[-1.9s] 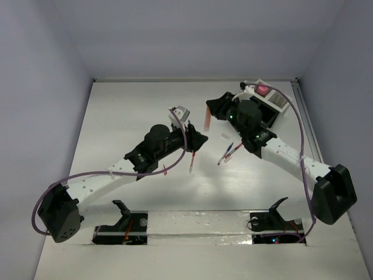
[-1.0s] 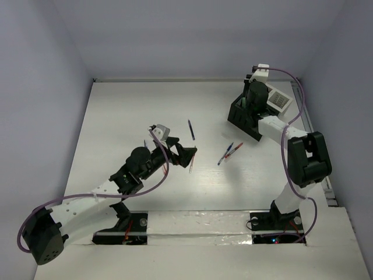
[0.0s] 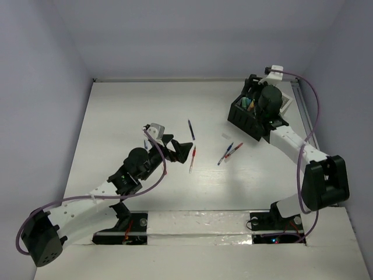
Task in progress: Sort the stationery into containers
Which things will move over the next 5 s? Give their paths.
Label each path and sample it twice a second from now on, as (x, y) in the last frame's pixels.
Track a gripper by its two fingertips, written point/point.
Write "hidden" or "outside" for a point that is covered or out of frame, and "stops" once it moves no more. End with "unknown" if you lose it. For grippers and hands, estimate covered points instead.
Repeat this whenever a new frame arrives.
red pen: (192, 159) (192, 159) (192, 158) (195, 157) (194, 145) (190, 140) (187, 138) (183, 137) (171, 131) (160, 123) (151, 119)
robot's left gripper: (173, 135)/(192, 143) (163, 135)/(183, 138) (158, 136)/(178, 137) (161, 136)/(177, 137) (179, 151)/(184, 152) (189, 153)/(193, 154) (192, 151)/(193, 151) (186, 152)/(188, 153) (176, 144)/(177, 144) (159, 127)/(161, 128) (154, 128)/(156, 128)
robot's right gripper: (246, 79)/(258, 80) (200, 140)/(206, 139) (190, 154)/(198, 152) (193, 150)/(194, 150) (194, 137)/(195, 137) (188, 133)/(189, 133) (185, 132)/(186, 131) (182, 134)/(185, 133) (188, 136)/(189, 136) (166, 170)/(171, 167) (163, 172)/(169, 167)

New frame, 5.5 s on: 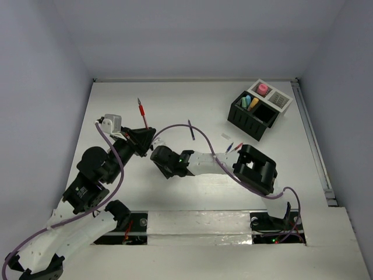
red pen: (143, 116) (143, 116) (144, 116) (145, 117) (145, 117) (145, 117) (148, 118) (151, 120) (155, 122) (172, 131) (189, 140)
red pen cap: hidden hidden hidden hidden hidden hidden hidden hidden (185, 159) (189, 138) (192, 116)
robot's left gripper: (154, 128)/(155, 128) (154, 128)/(156, 129) (155, 129)/(157, 129) (155, 130)/(157, 130) (155, 130)/(157, 130) (155, 130)/(157, 130) (155, 129)/(157, 130) (155, 129)/(157, 129) (162, 134)/(164, 134) (187, 153)/(188, 153) (195, 154)/(195, 154)
robot's right gripper: (167, 170)/(172, 166) (176, 161)/(181, 157) (174, 168)/(179, 165) (162, 166)/(170, 162) (163, 164)/(172, 159) (165, 158)/(176, 152) (164, 154)/(172, 149) (167, 150)/(170, 148) (181, 154)/(182, 153) (195, 119)/(197, 118) (193, 106)/(194, 106)

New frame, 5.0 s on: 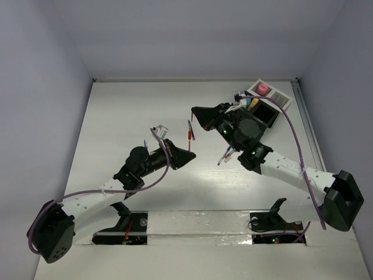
red pen: (189, 140) (190, 138) (190, 136) (191, 134) (194, 134) (197, 137) (195, 137) (189, 130) (194, 133) (206, 126) (220, 112)
red pen cap: (192, 116) (189, 118) (189, 121) (191, 123) (195, 124) (198, 127) (197, 126) (189, 115) (194, 120) (209, 113) (226, 98)
robot's left gripper: (194, 154)/(195, 154) (195, 151)/(196, 152) (195, 150)/(196, 150) (195, 149)/(196, 149) (197, 146)/(198, 146) (198, 152)/(199, 152) (200, 152)/(201, 152) (195, 144)/(196, 145) (200, 150)/(200, 151) (200, 150)/(201, 152) (190, 147)/(200, 160)
robot's right gripper: (193, 107)/(195, 106) (190, 107)/(191, 107) (190, 111)/(191, 111) (190, 114)/(191, 114) (194, 115)/(195, 115) (196, 123)/(197, 122) (199, 121)/(200, 120) (201, 131)/(211, 122) (189, 142)/(193, 131) (189, 130)/(190, 129) (250, 93)/(252, 94)

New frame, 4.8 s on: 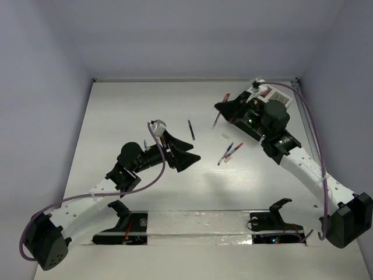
red pen: (220, 112) hidden hidden hidden (269, 116) stops
red pen cap: (226, 98) hidden hidden hidden (274, 113) stops
blue pen: (226, 153) (226, 153) (226, 153) (226, 153) (226, 153) (226, 153) (225, 152) (225, 153) (224, 154) (220, 155) (211, 150)
robot's left gripper: (193, 146)/(200, 156) (188, 150)/(200, 163) (187, 150)/(199, 162) (185, 148)/(198, 159) (184, 148)/(198, 159) (184, 149)/(198, 159) (184, 149)/(198, 159) (184, 149)/(198, 159) (183, 148)/(198, 158) (185, 151)/(197, 158) (190, 157)/(194, 159)
robot's right gripper: (216, 103)/(218, 102) (275, 94)/(276, 95) (271, 98)/(276, 100) (265, 93)/(269, 94) (231, 142)/(236, 142) (227, 148)/(233, 149) (223, 147)/(227, 147) (219, 147)/(223, 147) (222, 145)/(227, 145) (220, 145)/(221, 145) (209, 138)/(209, 138)

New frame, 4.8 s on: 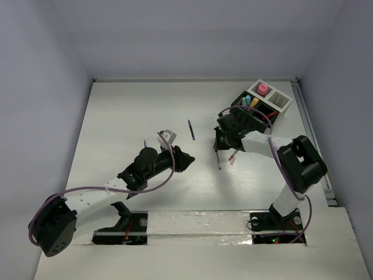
blue pen: (217, 156) (202, 143) (196, 146) (190, 146) (169, 134) (150, 124) (144, 127) (144, 126) (147, 125) stops
robot's left gripper: (189, 155)/(194, 157) (190, 158)/(196, 160) (194, 152)/(199, 153) (193, 152)/(194, 152) (175, 140)/(176, 140) (156, 129)/(158, 130) (151, 131)/(153, 132) (148, 130)/(150, 131) (153, 129)/(155, 130) stops
robot's right gripper: (216, 146)/(216, 146) (200, 132)/(200, 132) (193, 135)/(193, 135) (189, 135)/(191, 135) (187, 134)/(190, 132) (160, 143)/(166, 140) (142, 148)/(150, 143) (148, 146)/(149, 145) (186, 165)/(187, 164) (182, 170)/(191, 160) (183, 175)/(193, 165)

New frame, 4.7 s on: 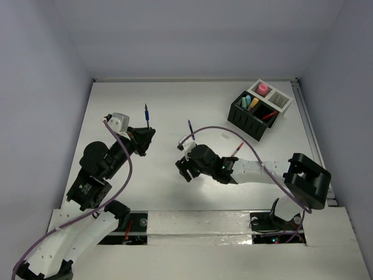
blue pen: (148, 124) (147, 124) (146, 124) (146, 124) (146, 124) (146, 124) (145, 124) (145, 124) (145, 124) (149, 124) (161, 130)
robot's left gripper: (153, 128)/(155, 129) (153, 128)/(154, 129) (151, 128)/(153, 128) (151, 128)/(153, 128) (151, 128)/(153, 128) (151, 128)/(153, 128) (150, 128)/(152, 128) (150, 128)/(152, 128) (150, 128)/(152, 128) (151, 128)/(153, 129) (167, 136)/(168, 137)
robot's right gripper: (180, 171)/(190, 161) (178, 175)/(191, 163) (179, 171)/(193, 159) (178, 185)/(190, 175) (182, 177)/(197, 169) (180, 168)/(195, 160) (181, 171)/(195, 164) (176, 168)/(190, 162) (181, 164)/(188, 160) (186, 161)/(187, 160) (195, 141)/(197, 141)

